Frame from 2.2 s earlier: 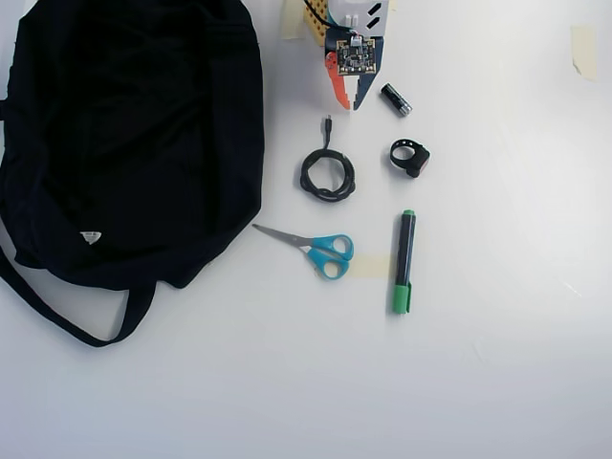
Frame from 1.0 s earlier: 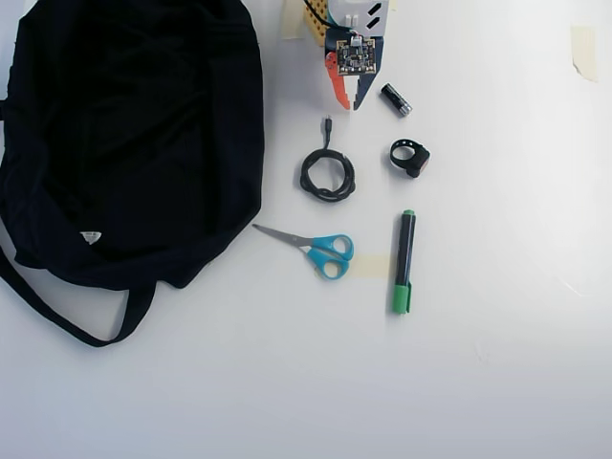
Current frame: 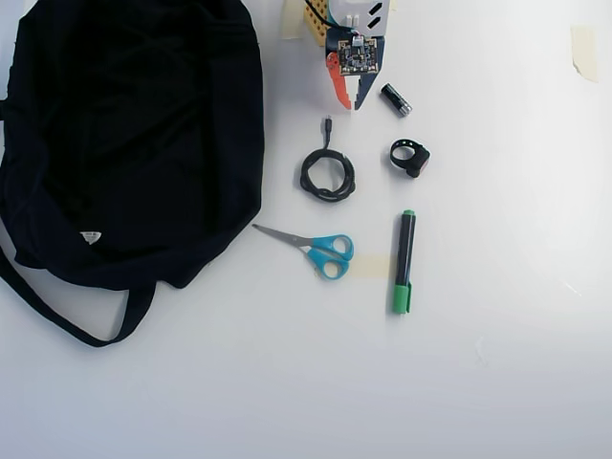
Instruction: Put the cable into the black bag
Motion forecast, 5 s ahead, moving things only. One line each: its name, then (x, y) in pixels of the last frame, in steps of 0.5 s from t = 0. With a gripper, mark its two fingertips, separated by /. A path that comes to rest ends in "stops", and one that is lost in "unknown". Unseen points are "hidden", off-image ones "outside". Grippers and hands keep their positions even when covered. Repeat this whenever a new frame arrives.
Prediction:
gripper: (360, 110)/(360, 110) (363, 125)/(363, 125) (376, 145)/(376, 145) (411, 175)/(411, 175) (408, 237)/(408, 237) (396, 273)/(396, 273) (382, 276)/(382, 275) (370, 266)/(370, 266) (365, 222)/(365, 222) (363, 189)/(363, 189) (373, 151)/(373, 151)

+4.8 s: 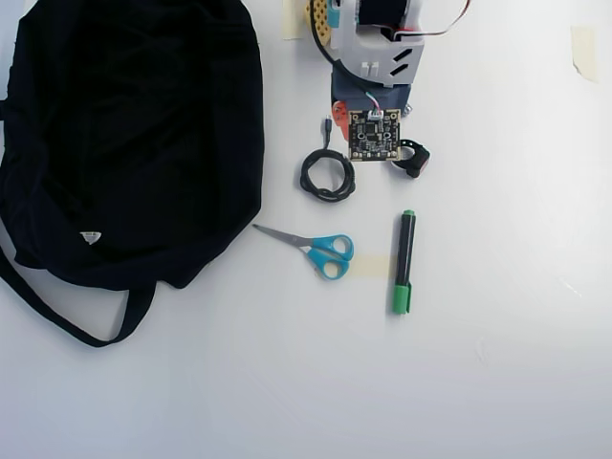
gripper: (371, 161)/(371, 161) (371, 140)/(371, 141) (373, 139)/(372, 139) (370, 135)/(370, 135) (369, 135)/(369, 135) (369, 134)/(368, 135) (367, 147)/(354, 162) (367, 156)/(354, 170) (366, 167)/(353, 181) (365, 174)/(353, 188) (365, 174)/(353, 188)

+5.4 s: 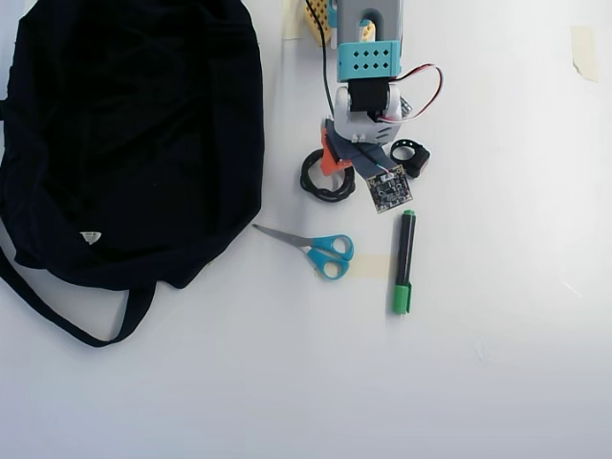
coiled black cable: (328, 170) (328, 170) (328, 170) (328, 170) (328, 170) (328, 170) (329, 170) (329, 170) (331, 170) (339, 167) (351, 136)
gripper: (364, 175)/(352, 189) (364, 175)/(352, 189) (365, 177)/(352, 191) (365, 177)/(352, 191) (363, 180)/(351, 194) (363, 180)/(351, 193) (362, 180)/(356, 186) (361, 179)/(361, 180) (362, 179)/(362, 179) (372, 179)/(371, 179) (384, 148)/(383, 148)

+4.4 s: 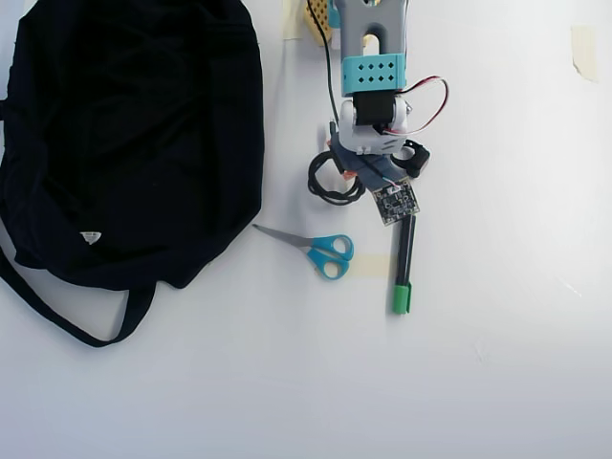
coiled black cable: (337, 173) (349, 142) (335, 113) (280, 84) (226, 79) (185, 91) (143, 102) (127, 106) stops
gripper: (369, 182)/(369, 183) (379, 153)/(379, 153) (375, 132)/(374, 132) (315, 120)/(314, 120) (215, 105)/(215, 105) (144, 93)/(144, 93) (123, 117)/(115, 111) (196, 120)/(187, 117) (324, 135)/(324, 135) (362, 126)/(362, 126) (368, 113)/(368, 113)

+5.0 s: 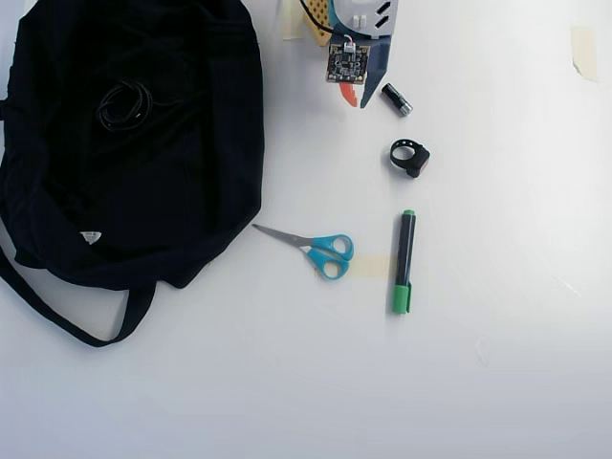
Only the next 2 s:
gripper: (368, 113)/(368, 113) (357, 114)/(357, 114) stops

